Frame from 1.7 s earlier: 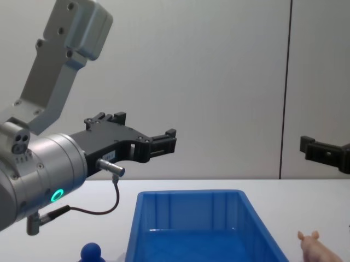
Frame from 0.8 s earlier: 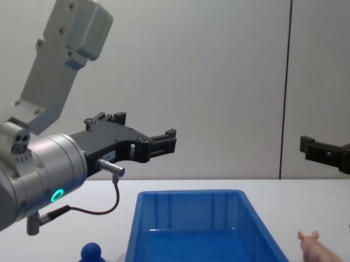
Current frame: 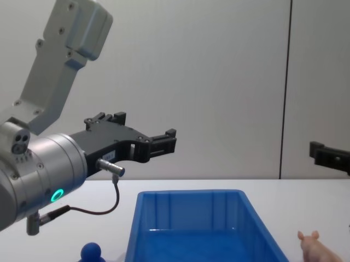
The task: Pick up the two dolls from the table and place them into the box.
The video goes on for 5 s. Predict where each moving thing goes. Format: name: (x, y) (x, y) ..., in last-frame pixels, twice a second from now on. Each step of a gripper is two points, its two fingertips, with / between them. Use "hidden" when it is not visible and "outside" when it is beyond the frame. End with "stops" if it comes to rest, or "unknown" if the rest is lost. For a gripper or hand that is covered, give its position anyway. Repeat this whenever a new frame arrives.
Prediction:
brown toy lion: hidden hidden hidden hidden hidden (349, 228) (331, 191) (275, 178) (226, 212) (182, 255) (182, 255)
right gripper: (314, 152)/(349, 139) (328, 181)/(349, 169) (341, 211)/(349, 199) (349, 228)/(349, 217) outside outside (322, 195)/(341, 186) (273, 191)/(294, 183) (246, 198)/(278, 186) (227, 208)/(273, 192) (270, 208)/(320, 195)

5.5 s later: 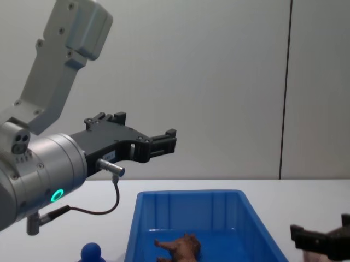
pink toy pig: (320, 255) (320, 255) (319, 255) (318, 234) (290, 199) (241, 191) (226, 236) (224, 258) stops
left gripper: (121, 118)/(172, 140) (121, 118)/(172, 140) (121, 118)/(172, 140) (121, 118)/(172, 140) (121, 118)/(172, 140) (121, 118)/(172, 140) (121, 118)/(172, 140) (120, 119)/(171, 141) (118, 121)/(169, 142) (104, 142)/(155, 163) (83, 175)/(134, 196)
right gripper: (295, 235)/(346, 222) (301, 256)/(344, 251) (310, 261)/(341, 261) (312, 250)/(340, 244) (283, 216)/(311, 208) (236, 201)/(260, 192) (223, 197)/(262, 186) (243, 196)/(291, 185) (279, 197)/(329, 188) (296, 198)/(346, 189) (300, 198)/(348, 190)

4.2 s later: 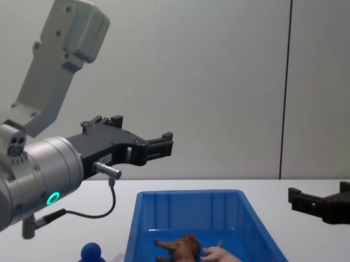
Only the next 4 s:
left gripper: (118, 122)/(168, 143) (96, 155)/(147, 176) (74, 189)/(125, 209) (65, 215)/(111, 232) (76, 229)/(107, 241) (87, 244)/(103, 251) (109, 209)/(131, 218) (130, 175)/(158, 186) (151, 140)/(185, 154)
right gripper: (293, 198)/(345, 189) (297, 198)/(347, 189) (301, 198)/(349, 190) stops

